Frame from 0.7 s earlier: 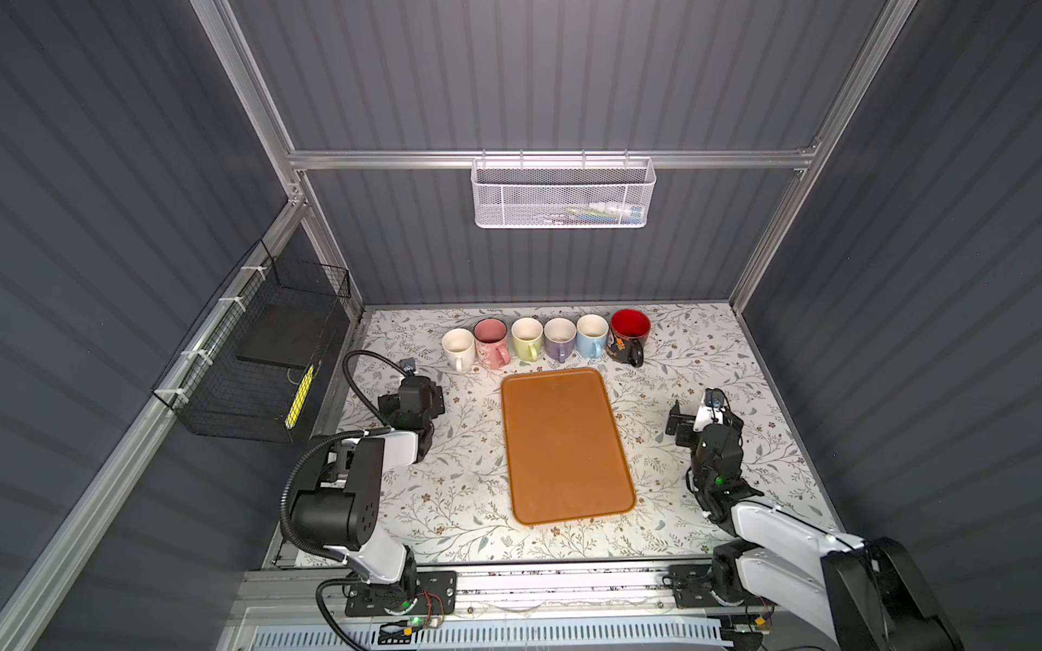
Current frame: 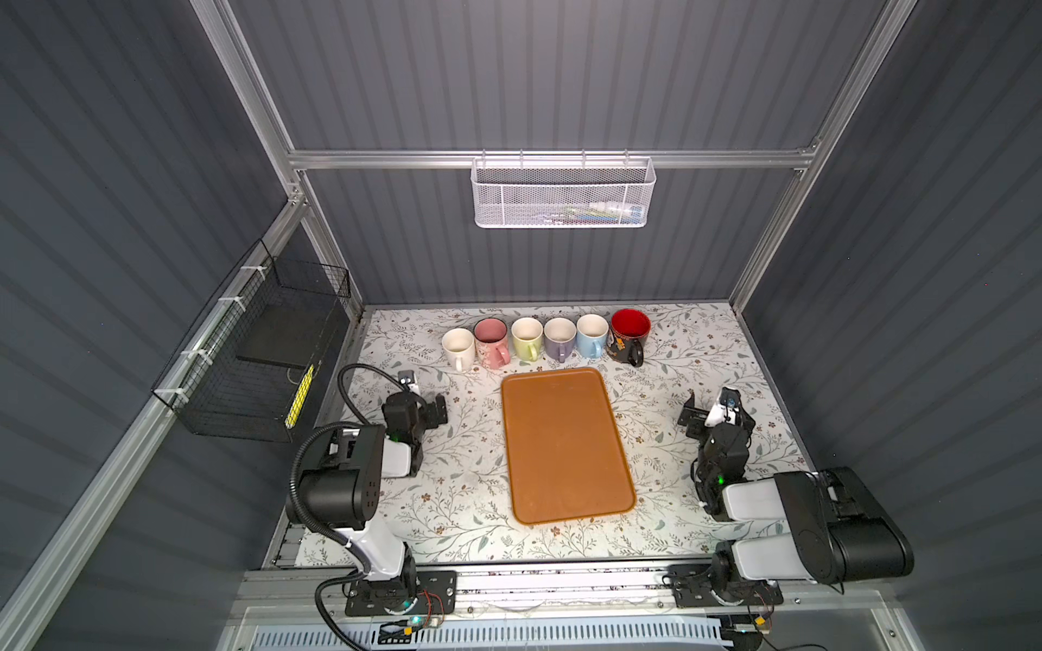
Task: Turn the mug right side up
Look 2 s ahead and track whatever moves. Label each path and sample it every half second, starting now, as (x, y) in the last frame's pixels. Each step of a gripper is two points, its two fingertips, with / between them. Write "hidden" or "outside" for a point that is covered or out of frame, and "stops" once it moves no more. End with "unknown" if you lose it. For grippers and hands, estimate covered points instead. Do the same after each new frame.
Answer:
robot's right gripper: (692, 395)/(737, 406) (677, 394)/(721, 398) (685, 378)/(726, 385) stops

